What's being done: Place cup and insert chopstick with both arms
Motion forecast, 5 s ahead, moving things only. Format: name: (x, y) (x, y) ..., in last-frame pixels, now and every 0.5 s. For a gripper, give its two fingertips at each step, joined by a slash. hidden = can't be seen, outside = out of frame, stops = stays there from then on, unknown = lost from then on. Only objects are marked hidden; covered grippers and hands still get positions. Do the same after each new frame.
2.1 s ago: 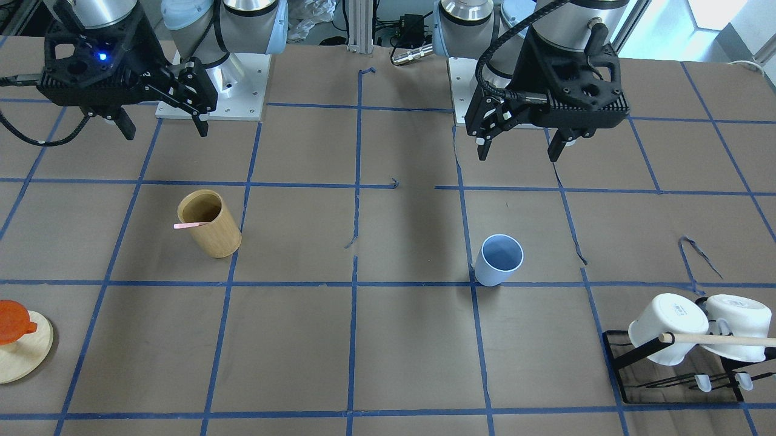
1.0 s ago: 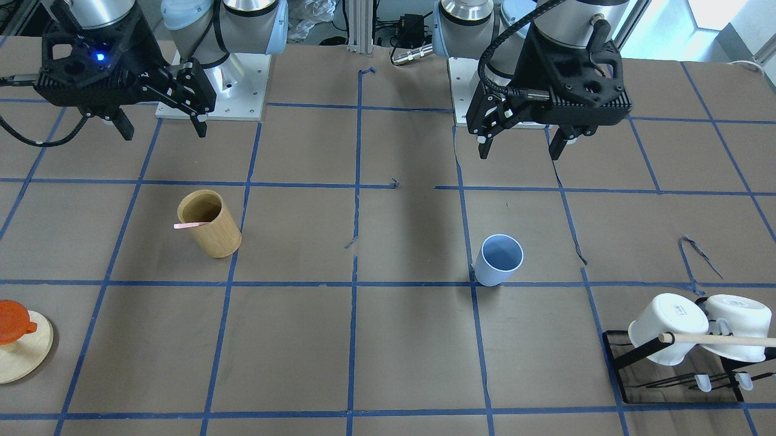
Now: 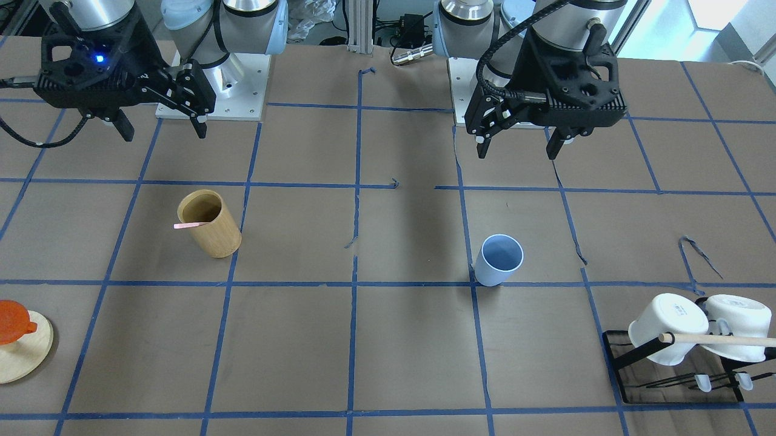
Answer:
light blue cup: (498, 259) (498, 259) (498, 259) (498, 259) (498, 259) (498, 259) (494, 259) (460, 260) (426, 260) (396, 258) (375, 250)
robot's left gripper: (546, 155)/(483, 154) (546, 155)/(483, 155) (547, 156)/(484, 156) (543, 177)/(482, 177) (516, 231)/(464, 231) (502, 253)/(457, 253) (488, 258)/(465, 258) (477, 258)/(475, 258) (433, 258)/(431, 258) (366, 249)/(363, 249) (345, 241)/(343, 241)
robot's right gripper: (202, 135)/(135, 138) (206, 139)/(140, 141) (205, 140)/(139, 143) (207, 170)/(144, 174) (209, 216)/(150, 221) (218, 220)/(164, 225) (210, 222)/(169, 227) (190, 225)/(170, 227) (188, 225)/(176, 226) (190, 225)/(184, 225) (185, 219)/(180, 220)

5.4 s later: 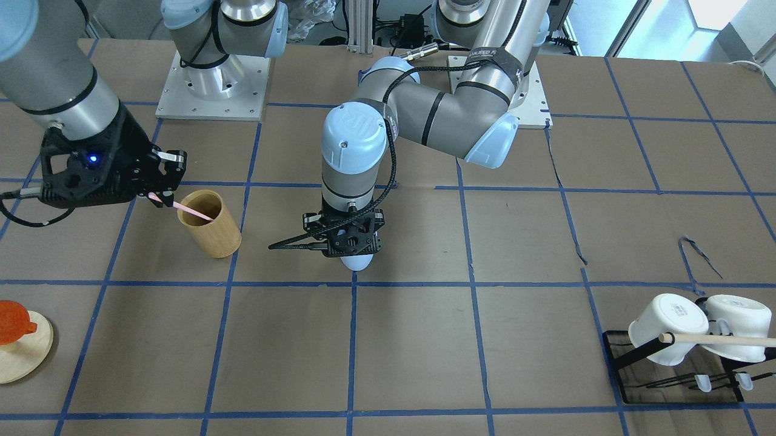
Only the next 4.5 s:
pink chopstick: (183, 208) (238, 205) (293, 201) (338, 201) (347, 214) (351, 222) (349, 230) (348, 241) (347, 249) (347, 249)
robot's left gripper: (348, 242)/(335, 243) (387, 229)/(338, 231) (457, 175)/(401, 172) (525, 153)/(467, 150) (541, 150)/(484, 148) (540, 134)/(483, 133) (547, 141)/(489, 140) stops
robot's right gripper: (171, 202)/(165, 203) (162, 191)/(155, 191) (250, 186)/(244, 186) (339, 191)/(333, 192) (349, 203)/(344, 204) (347, 208)/(342, 208) (355, 211)/(332, 212) (317, 210)/(263, 211) (226, 177)/(165, 183) (218, 167)/(161, 175)

